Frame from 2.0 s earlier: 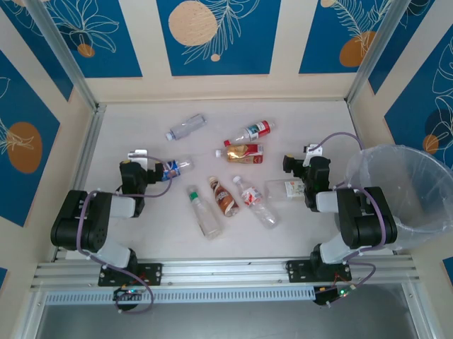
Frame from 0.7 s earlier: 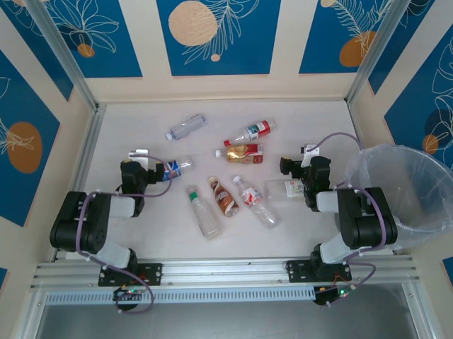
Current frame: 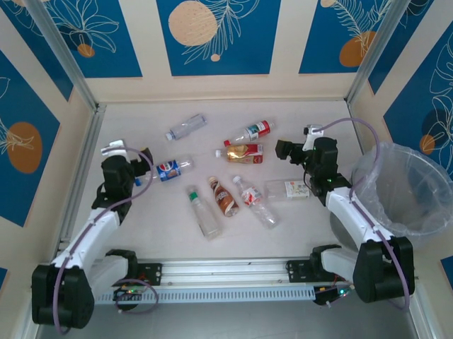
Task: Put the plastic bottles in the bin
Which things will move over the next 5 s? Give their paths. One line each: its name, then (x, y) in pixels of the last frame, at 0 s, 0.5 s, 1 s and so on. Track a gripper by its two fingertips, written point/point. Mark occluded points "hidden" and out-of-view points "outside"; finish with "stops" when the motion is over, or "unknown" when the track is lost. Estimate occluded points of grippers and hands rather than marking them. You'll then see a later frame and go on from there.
Pepsi bottle with blue cap: (167, 170) (167, 170) (167, 170) (167, 170) (167, 170) (167, 178) (164, 171) (161, 165) (159, 158) (185, 161) (212, 164)
robot's left gripper: (117, 158)/(143, 150) (120, 180)/(141, 164) (139, 189)/(153, 168) (144, 195)/(151, 171) (142, 188)/(145, 165) (139, 186)/(140, 174) (133, 182)/(134, 176) (129, 175)/(130, 169) (128, 146)/(130, 140) (167, 123)/(171, 120) (219, 126)/(223, 125)
robot's right gripper: (282, 141)/(305, 142) (274, 145)/(295, 149) (237, 145)/(257, 146) (233, 144)/(254, 146) (248, 146)/(271, 149) (254, 149)/(279, 152) (255, 152)/(279, 155) (252, 157)/(276, 158) (248, 159)/(270, 157) (236, 158)/(255, 153) (220, 160)/(234, 156)

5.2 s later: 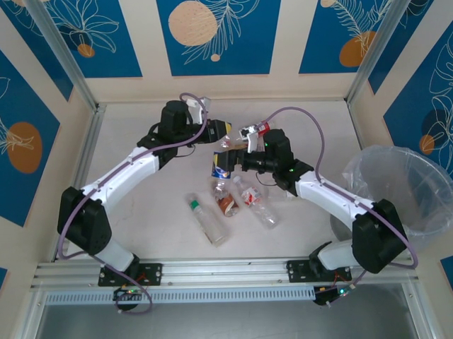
Pepsi bottle with blue cap: (222, 165) (228, 166) (232, 165) (236, 163) (241, 164) (254, 159) (286, 144) (335, 131) (398, 147) (392, 172) (387, 203)
robot's left gripper: (225, 129)/(229, 128) (231, 131)/(235, 131) (236, 131)/(239, 131) (228, 129)/(243, 128) (223, 124)/(239, 123) (201, 138)/(222, 134) (188, 139)/(210, 134) (194, 142)/(216, 137) (198, 141)/(219, 137) stops
robot's right gripper: (215, 157)/(229, 154) (212, 155)/(224, 153) (220, 156)/(229, 153) (224, 152)/(232, 150) (224, 157)/(232, 155) (241, 149)/(250, 146) (270, 127)/(280, 124) (324, 116)/(337, 115) (395, 126)/(412, 131) (385, 150)/(403, 159) (368, 152)/(395, 169)

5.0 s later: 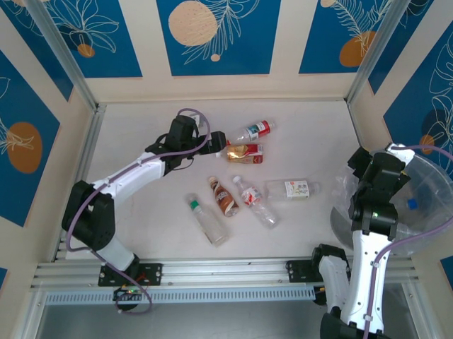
Pepsi bottle with blue cap: (387, 203) (386, 218) stops
robot's left gripper: (201, 143)/(222, 139) (201, 143)/(223, 139) (197, 145)/(219, 140) (193, 147)/(216, 142) (182, 168)/(204, 159) (177, 189)/(197, 174) (181, 204)/(200, 187) (184, 207)/(201, 193) (190, 208)/(200, 200) (190, 208)/(198, 202) (188, 203)/(195, 198)
robot's right gripper: (368, 152)/(395, 169) (366, 150)/(395, 168) (361, 140)/(391, 159) (317, 128)/(349, 134) (266, 136)/(293, 130) (253, 145)/(278, 141) (252, 148)/(277, 148) (254, 151)/(280, 151) stops

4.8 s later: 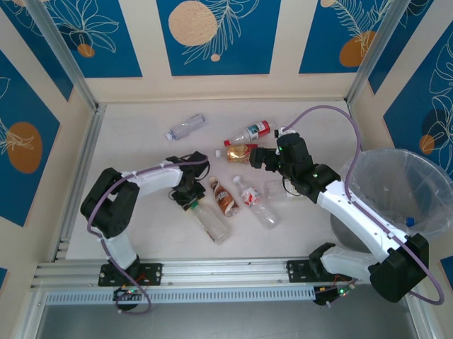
clear bottle with green neck band: (208, 220) (204, 212) (201, 203) (202, 188) (212, 177) (218, 173) (220, 173) (220, 173) (222, 173) (223, 175) (229, 173)
robot's left gripper: (190, 207)/(197, 202) (185, 195)/(193, 190) (186, 184)/(194, 180) (191, 161)/(200, 159) (209, 146)/(217, 145) (215, 141)/(223, 140) (216, 141)/(224, 141) (217, 141)/(225, 141) (206, 141)/(227, 141) (205, 141)/(223, 138) (199, 140)/(215, 133)
robot's right gripper: (256, 152)/(282, 152) (254, 152)/(280, 151) (243, 162)/(266, 159) (229, 167)/(245, 166) (215, 172)/(229, 168) (203, 172)/(217, 163) (206, 168)/(215, 163) (207, 168)/(216, 163) (209, 167)/(218, 162) (208, 170)/(217, 164) (213, 174)/(222, 168)

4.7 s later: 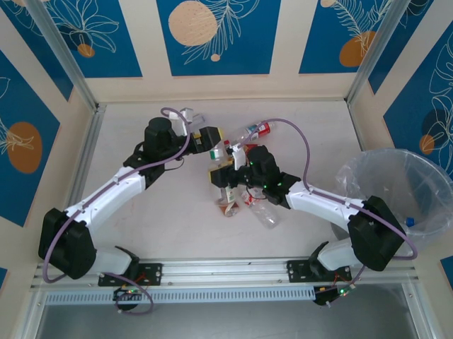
clear bottle with green neck band: (223, 176) (234, 170) (262, 160) (302, 145) (342, 131) (368, 136) (386, 153) (403, 169) (395, 187) (388, 204) (384, 211)
robot's left gripper: (206, 137)/(221, 133) (193, 142)/(211, 134) (190, 151)/(209, 143) (194, 155)/(214, 147) (212, 156)/(230, 151) (221, 152)/(237, 149) (224, 152)/(240, 149) (224, 152)/(240, 150) (224, 153)/(240, 151) (223, 153)/(239, 151) (220, 153)/(237, 150)
robot's right gripper: (209, 173)/(219, 167) (218, 171)/(228, 165) (233, 153)/(244, 147) (268, 124)/(283, 120) (324, 111)/(343, 110) (370, 123)/(394, 127) (403, 145)/(424, 153) (398, 160)/(417, 173) (399, 159)/(422, 179) (393, 157)/(419, 181) (385, 154)/(410, 179)

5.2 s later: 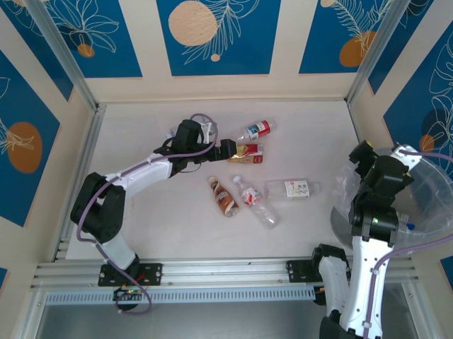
brown coffee bottle: (224, 198) (224, 198) (224, 198) (224, 198) (224, 198) (224, 198) (224, 198) (223, 197) (223, 194) (226, 185) (229, 177)
robot's left gripper: (218, 152)/(236, 149) (213, 157)/(231, 153) (198, 163)/(218, 155) (189, 175)/(211, 164) (200, 182)/(220, 172) (208, 185)/(224, 176) (211, 188)/(220, 183) (212, 187)/(219, 183) (214, 179)/(222, 176) (219, 163)/(226, 162) (226, 157)/(233, 155)
robot's right gripper: (370, 146)/(398, 167) (302, 135)/(331, 136) (259, 155)/(285, 146) (253, 161)/(278, 158) (256, 159)/(282, 156) (260, 161)/(285, 158) (260, 161)/(286, 158) (261, 161)/(287, 158) (261, 162)/(287, 160) (261, 160)/(286, 162) (249, 159)/(270, 162)

